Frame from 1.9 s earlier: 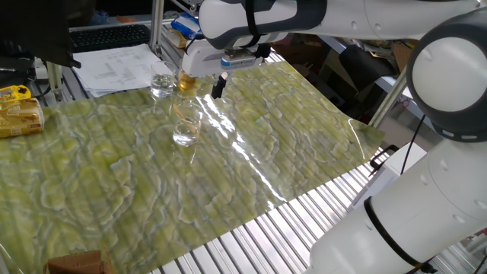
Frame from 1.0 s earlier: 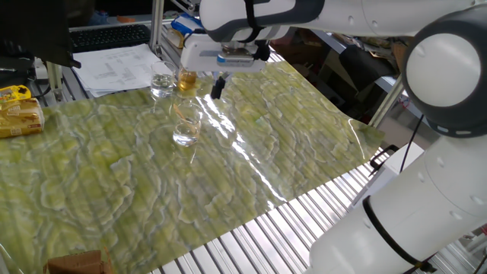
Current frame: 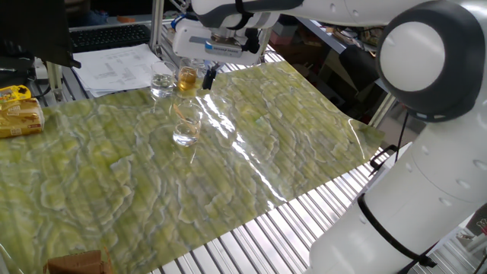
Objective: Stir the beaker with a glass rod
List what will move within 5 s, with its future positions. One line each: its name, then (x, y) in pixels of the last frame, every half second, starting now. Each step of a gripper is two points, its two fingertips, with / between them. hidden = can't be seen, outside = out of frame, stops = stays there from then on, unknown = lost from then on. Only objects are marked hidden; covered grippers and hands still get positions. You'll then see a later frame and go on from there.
gripper: (206, 88)/(206, 88) (204, 86)/(204, 86) (204, 86)/(204, 86) (204, 86)/(204, 86) (201, 86)/(201, 86) (193, 87)/(193, 87) (182, 92)/(182, 92) (175, 94)/(175, 94) (171, 93)/(171, 93) (170, 94)/(170, 94) (170, 97)/(170, 97)

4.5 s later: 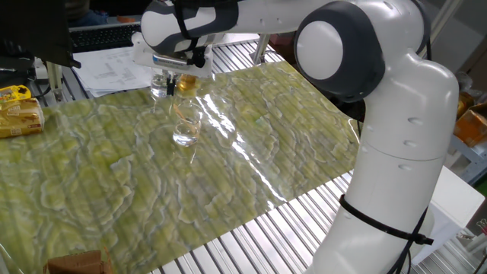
gripper: (170, 94)/(170, 94) (170, 97)/(170, 97) (171, 98)/(171, 98) (171, 98)/(171, 98) (171, 98)/(171, 98) (186, 102)/(157, 99) (186, 106)/(157, 103) (186, 108)/(158, 106) stops

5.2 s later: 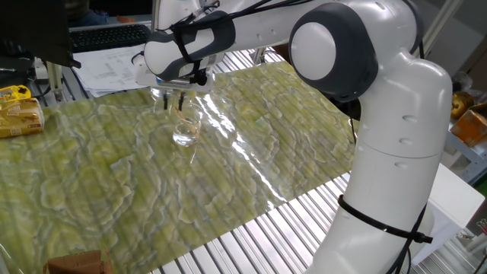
thin amber stirring rod: (186, 121) (185, 121) (184, 121) (186, 120) (187, 117) (188, 118) (189, 118) (187, 119) (185, 120) (186, 121) (193, 113)
gripper: (187, 110)/(158, 108) (187, 110)/(158, 108) (187, 110)/(158, 108) (176, 106)/(176, 106) (183, 101)/(183, 101) (188, 98)/(187, 98) (191, 102)/(190, 102) (187, 104)/(186, 104) (183, 105)/(182, 105) (184, 105)/(183, 105) (196, 96)/(196, 96)

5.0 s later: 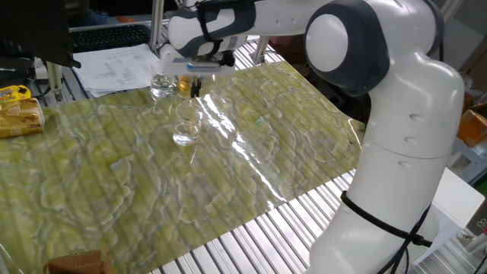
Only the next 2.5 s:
thin amber stirring rod: (193, 113) (199, 119) (199, 121) (191, 122) (190, 120) (196, 116)
gripper: (195, 97)/(194, 97) (202, 102)/(202, 102) (203, 106)/(202, 106) (192, 109)/(192, 109) (187, 101)/(187, 101) (197, 99)/(196, 99)

